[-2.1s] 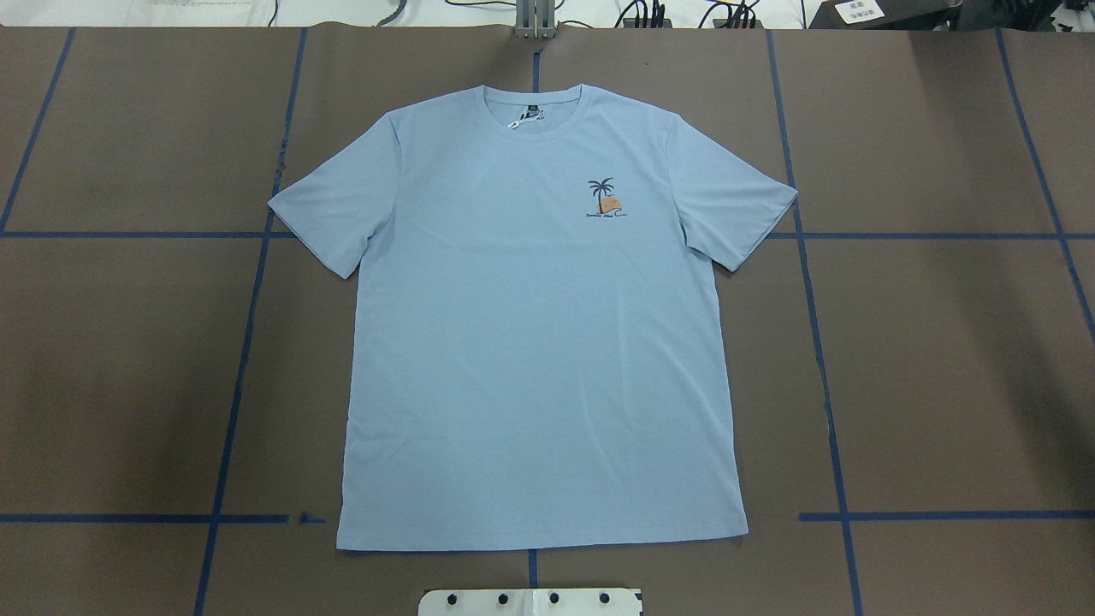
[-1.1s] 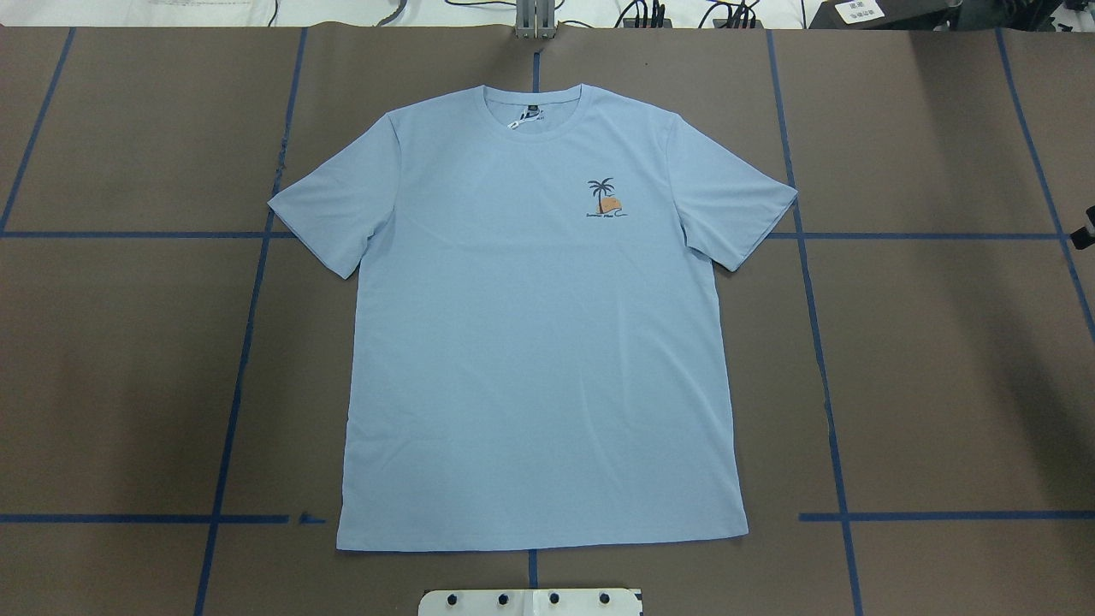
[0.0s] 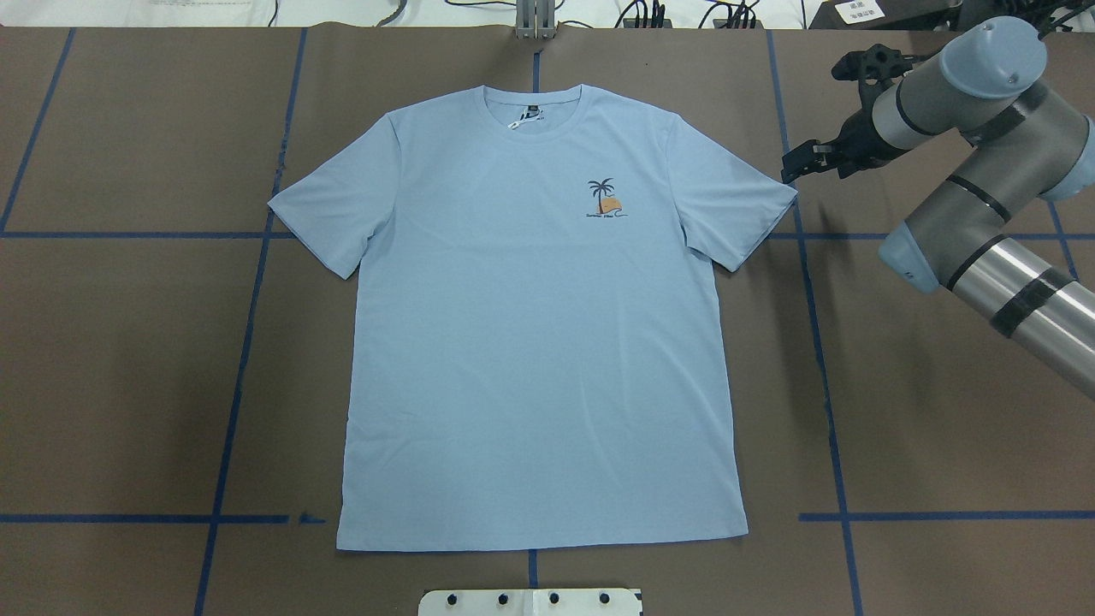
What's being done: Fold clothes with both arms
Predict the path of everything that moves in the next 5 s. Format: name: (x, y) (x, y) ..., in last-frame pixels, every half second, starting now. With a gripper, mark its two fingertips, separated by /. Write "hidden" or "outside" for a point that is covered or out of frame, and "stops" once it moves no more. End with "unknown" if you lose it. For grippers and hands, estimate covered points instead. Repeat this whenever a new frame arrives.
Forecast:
robot's right gripper: (787, 179)/(839, 173) (759, 182)/(808, 182) (762, 183)/(796, 186) (770, 185)/(797, 187) (775, 179)/(802, 182) (780, 185)/(806, 187) (789, 189)/(790, 189) (740, 181)/(740, 181) (641, 163)/(641, 163) (621, 148)/(622, 148) (586, 136)/(610, 144)

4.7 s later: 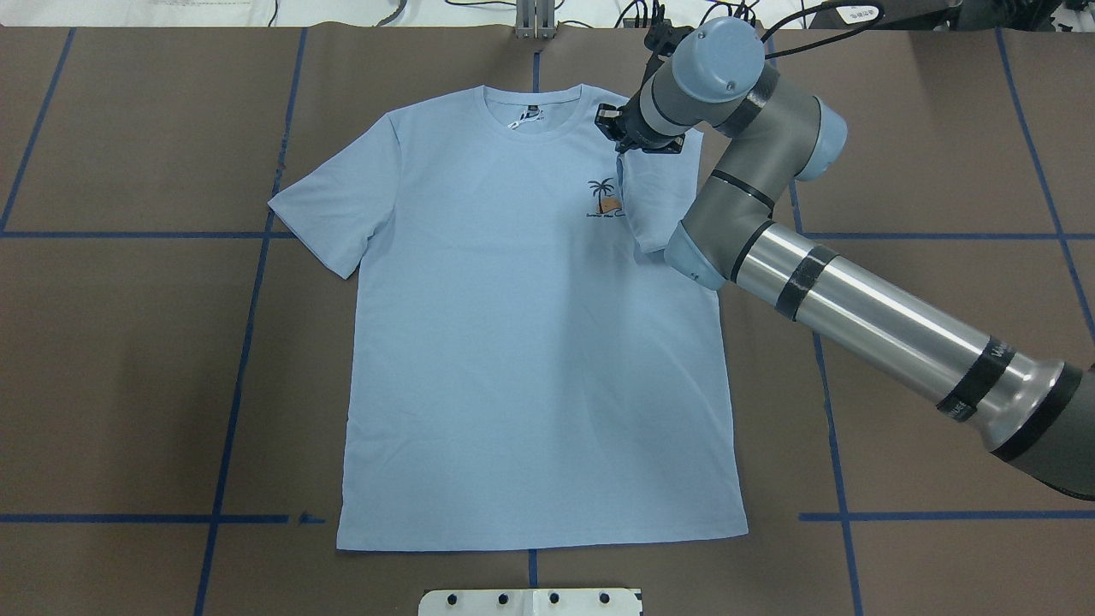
robot's left gripper: outside (26, 162)/(80, 155) (193, 175)/(245, 168) (241, 191)/(285, 187) (264, 207)/(304, 204) (268, 209)/(303, 206) (285, 205)/(294, 205) (315, 184)/(316, 184) (409, 181)/(410, 181) (424, 184)/(426, 183) (430, 200)/(472, 184)
robot's right gripper: (613, 146)/(616, 147) (574, 130)/(614, 144) (599, 139)/(655, 160) (622, 150)/(676, 171) (623, 150)/(677, 171) (623, 150)/(677, 171) (623, 150)/(677, 171) (629, 152)/(682, 172) (645, 157)/(698, 177) (646, 157)/(699, 178) (629, 185)/(682, 205)

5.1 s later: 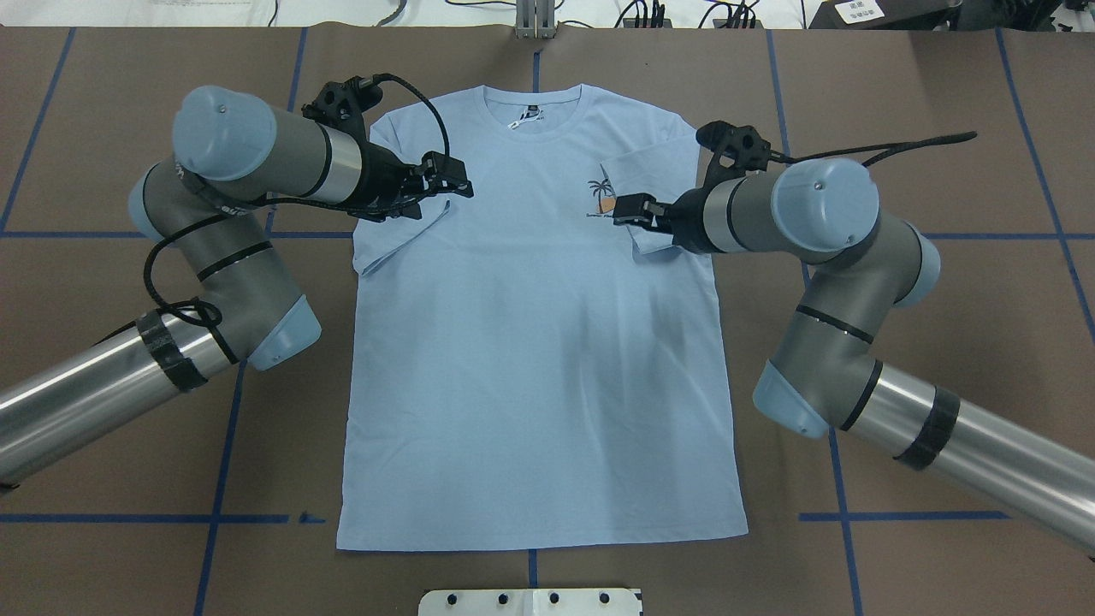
robot's left gripper: (424, 211)/(471, 191) (401, 241)/(448, 219) (379, 261)/(428, 238) (370, 266)/(419, 240) (369, 266)/(418, 239) (369, 266)/(418, 239) (367, 267)/(415, 240) (366, 268)/(414, 240) (365, 268)/(414, 240) (367, 268)/(415, 240) (392, 307)/(445, 275)
robot's right gripper: (620, 213)/(673, 232) (588, 337)/(649, 360) (640, 455)/(703, 483) (670, 479)/(729, 509) (694, 497)/(749, 524) (713, 513)/(755, 533) (736, 519)/(745, 523) (734, 519)/(753, 527) (726, 519)/(763, 535) (742, 531)/(743, 532) (737, 529)/(737, 530)

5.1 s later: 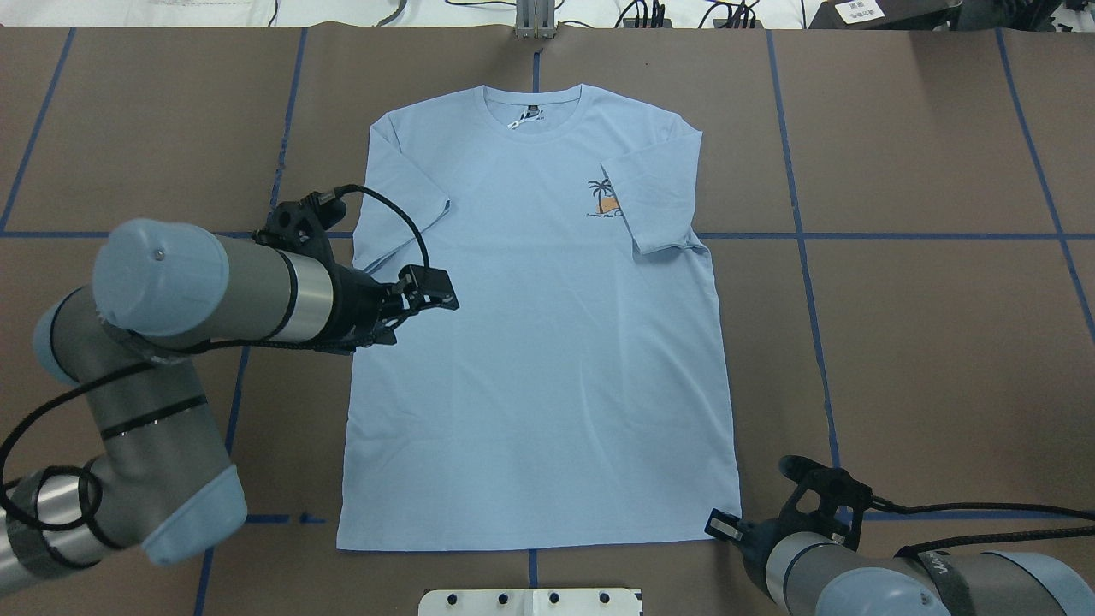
light blue t-shirt: (537, 330) (537, 330) (537, 330) (537, 330) (537, 330) (537, 330) (537, 330) (534, 338) (524, 362) (522, 358) (522, 289)
robot's left gripper: (397, 336)/(454, 305) (359, 473)/(421, 441) (324, 561)/(387, 520) (321, 568)/(378, 532) (320, 567)/(372, 534) (326, 563)/(367, 537) (348, 548)/(348, 548) (346, 550)/(347, 549) (329, 593)/(330, 593) (327, 541)/(327, 540) (323, 385)/(324, 385)
robot's right gripper: (736, 527)/(737, 528) (735, 524)/(736, 524) (733, 522)/(734, 522) (735, 519)/(736, 520) (736, 519)/(737, 520) (736, 519)/(737, 520) (736, 519)/(737, 520) (733, 519)/(734, 519) (753, 532)/(754, 533) (748, 487)/(749, 487) (718, 341)/(719, 342)

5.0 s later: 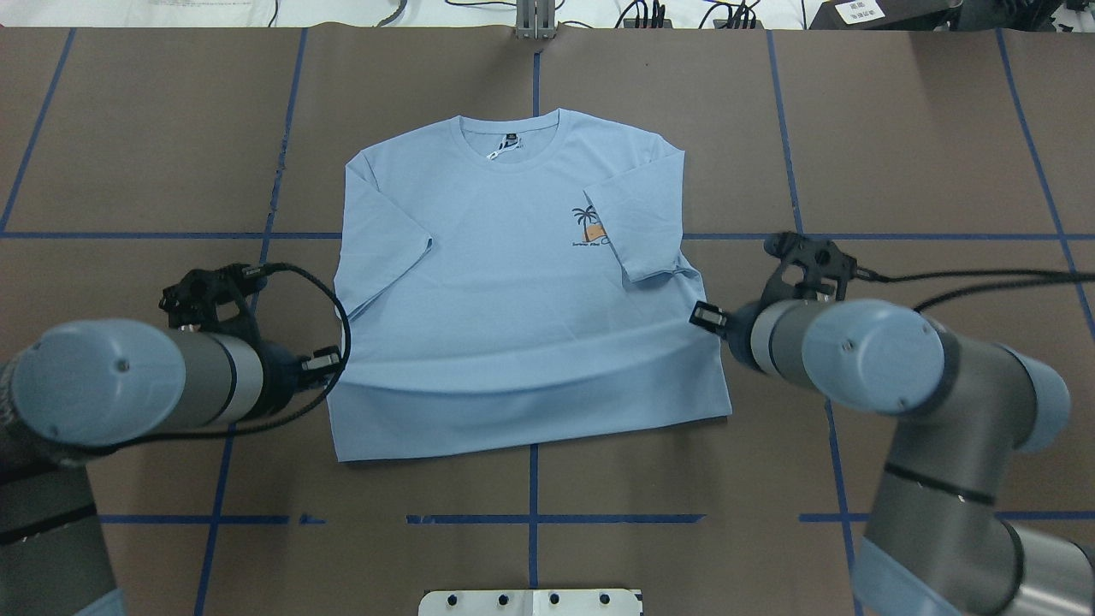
light blue t-shirt: (522, 289) (521, 256) (513, 243) (513, 236) stops
robot's left gripper: (324, 387)/(324, 387) (324, 260)/(325, 260) (327, 187)/(328, 187) (341, 153)/(342, 153) (338, 152)/(339, 152) (336, 155)/(336, 155) (332, 149)/(360, 137) (351, 142)/(377, 130) (362, 144)/(388, 130) (347, 149)/(396, 122) (341, 152)/(389, 124)
robot's right gripper: (718, 343)/(719, 344) (707, 213)/(708, 214) (677, 157)/(677, 157) (672, 142)/(673, 142) (671, 141)/(672, 141) (669, 141)/(670, 142) (645, 129)/(665, 137) (641, 199)/(676, 218) (667, 271)/(705, 294) (688, 294)/(725, 316) (689, 299)/(716, 315)

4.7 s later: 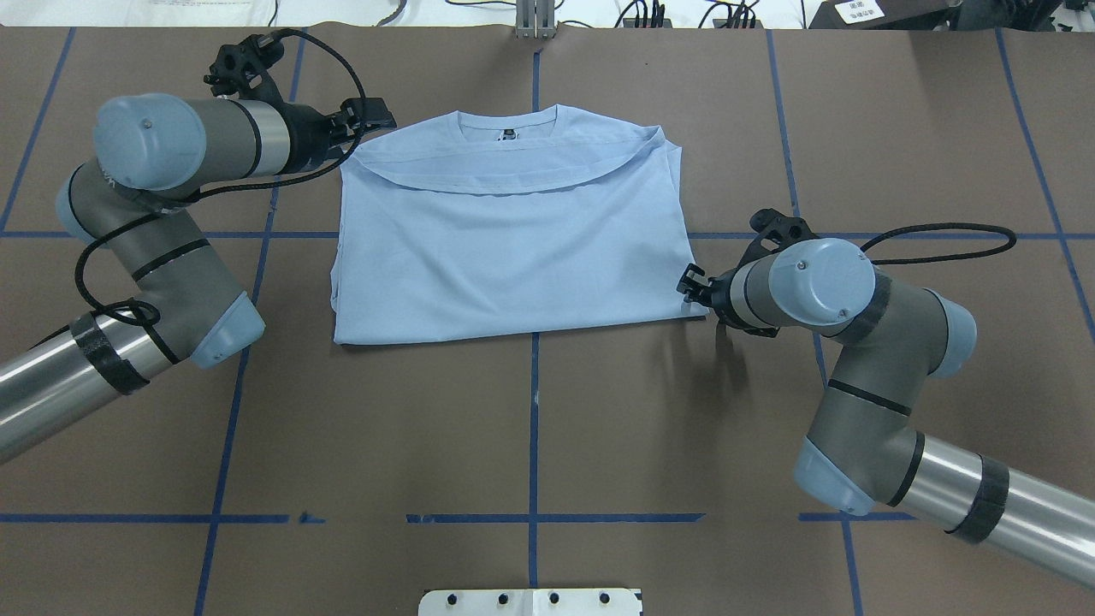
light blue t-shirt: (513, 231) (513, 231) (516, 235) (540, 279) (586, 361) (619, 421) stops
robot's left gripper: (345, 150)/(393, 122) (338, 153)/(386, 126) (334, 155)/(382, 128) (337, 158)/(384, 131) (351, 185)/(398, 150) (361, 269)/(413, 225) (374, 376)/(432, 335) (386, 417)/(438, 385) (388, 421)/(432, 395) (388, 422)/(427, 400) (401, 414)/(415, 406)
robot's right gripper: (689, 297)/(723, 317) (689, 300)/(705, 310) (693, 302)/(695, 303) (719, 383)/(720, 384) (742, 583)/(746, 584) (726, 551)/(775, 578) (692, 353)/(754, 398) (681, 288)/(742, 327) (658, 267)/(715, 304) stops

